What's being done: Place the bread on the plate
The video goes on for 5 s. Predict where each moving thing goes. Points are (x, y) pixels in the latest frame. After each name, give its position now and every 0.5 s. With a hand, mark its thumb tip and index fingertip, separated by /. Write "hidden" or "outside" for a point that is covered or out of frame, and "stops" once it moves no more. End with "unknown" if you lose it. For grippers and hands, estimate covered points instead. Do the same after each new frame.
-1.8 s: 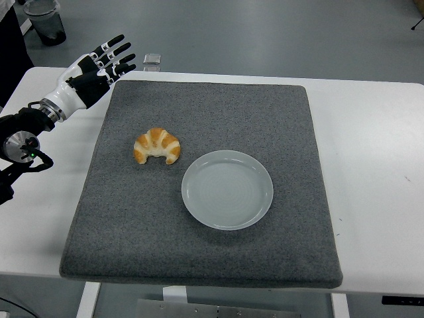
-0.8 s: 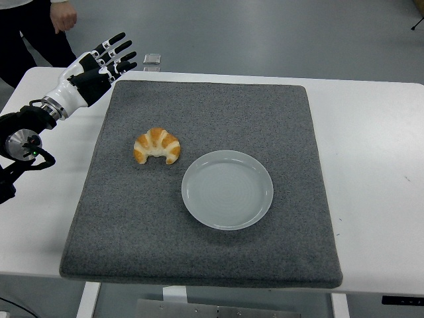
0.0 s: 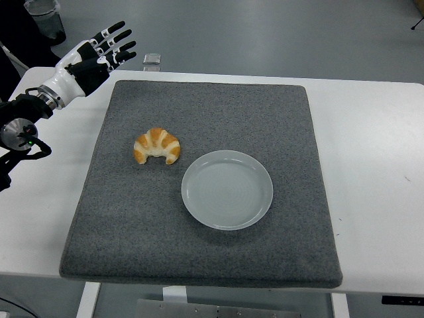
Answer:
croissant: (157, 144) (157, 144) (157, 144) (157, 144) (157, 144) (157, 144) (158, 142) (158, 138) (150, 127) (130, 75) (166, 58)
black and white robot hand: (136, 54)/(125, 23) (127, 43)/(131, 4) (128, 108)/(150, 60) (148, 142)/(173, 96) (160, 156)/(182, 114) (163, 158)/(184, 116) (165, 155)/(182, 125) (166, 147)/(180, 129) (159, 133)/(171, 119) (140, 83)/(153, 67) (177, 69)/(194, 52)

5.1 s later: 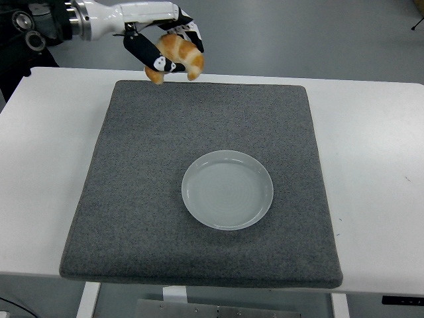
croissant: (174, 57) (218, 102) (229, 160) (230, 181) (225, 185) (223, 184) (225, 180) (228, 185) stops
black and white robot hand: (185, 68)/(203, 52) (227, 114)/(246, 99) (236, 172)/(256, 160) (238, 192)/(257, 182) (233, 196)/(251, 185) (231, 195)/(248, 183) (232, 192)/(253, 175) (222, 197)/(257, 154) (220, 153)/(252, 103) (208, 85)/(226, 26) (173, 25)/(171, 2)

